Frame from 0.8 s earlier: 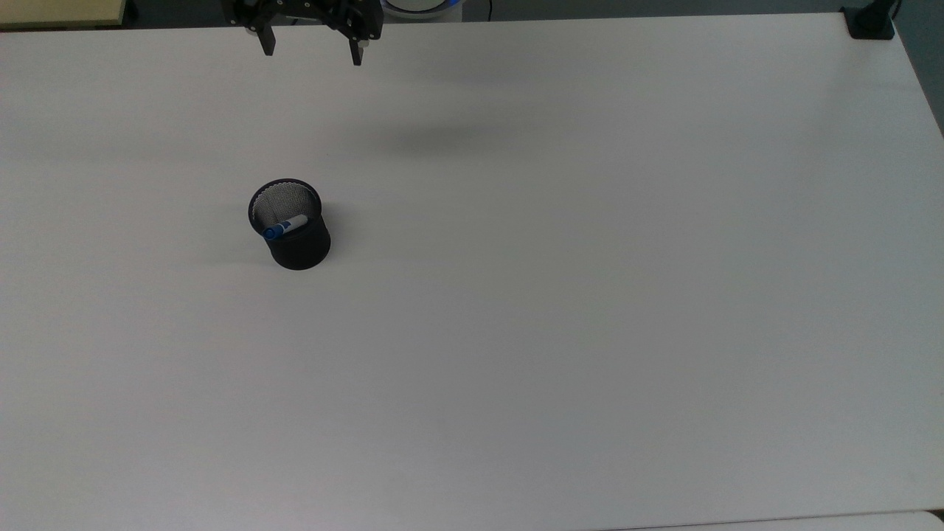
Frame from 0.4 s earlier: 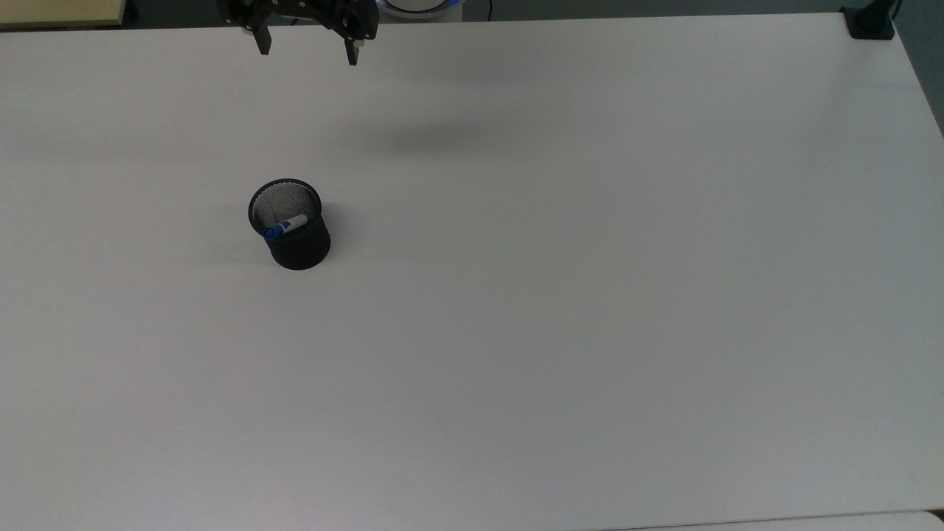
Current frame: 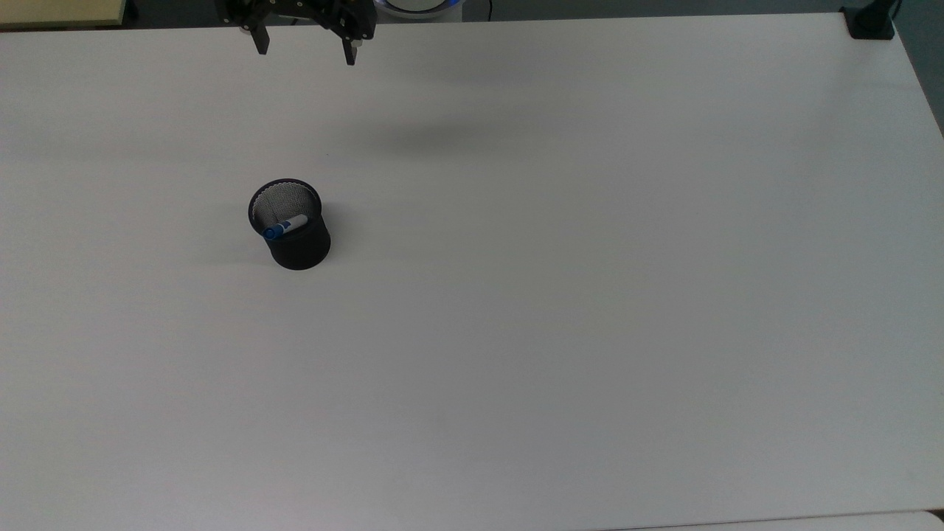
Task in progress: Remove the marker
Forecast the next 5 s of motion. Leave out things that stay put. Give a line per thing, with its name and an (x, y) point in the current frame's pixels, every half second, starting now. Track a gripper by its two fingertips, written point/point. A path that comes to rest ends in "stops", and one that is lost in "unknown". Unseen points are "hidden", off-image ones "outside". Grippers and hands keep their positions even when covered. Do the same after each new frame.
blue and white marker: (288, 227) (288, 227) (288, 227) (288, 227) (288, 227) (288, 227) (288, 227) (286, 228) (279, 229) (254, 205) (295, 167)
gripper: (270, 52)/(349, 61) (269, 52)/(348, 61) (265, 52)/(345, 61) (260, 62)/(339, 71) (181, 133)/(258, 144) (194, 187)/(264, 197) (233, 219)/(294, 226) (255, 239)/(282, 242) (260, 241)/(274, 243) (224, 212)/(241, 215) (244, 160)/(260, 161)

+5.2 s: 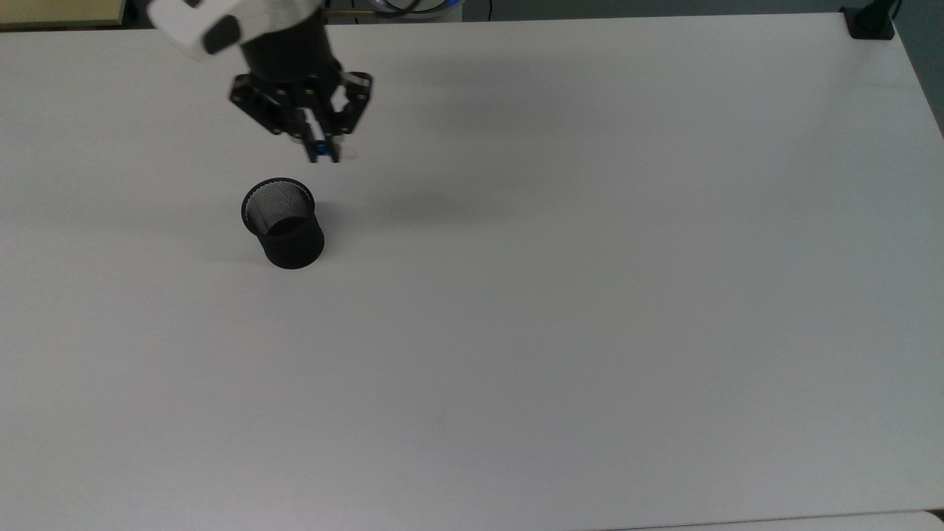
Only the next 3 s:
blue and white marker: (336, 150) (435, 153) (476, 167) hidden (481, 204) stops
gripper: (313, 158)/(330, 157) (432, 176)/(447, 175) (479, 210)/(493, 209) (484, 229)/(497, 228) (475, 243)/(502, 242) (416, 217)/(486, 216) (318, 97)/(398, 102)

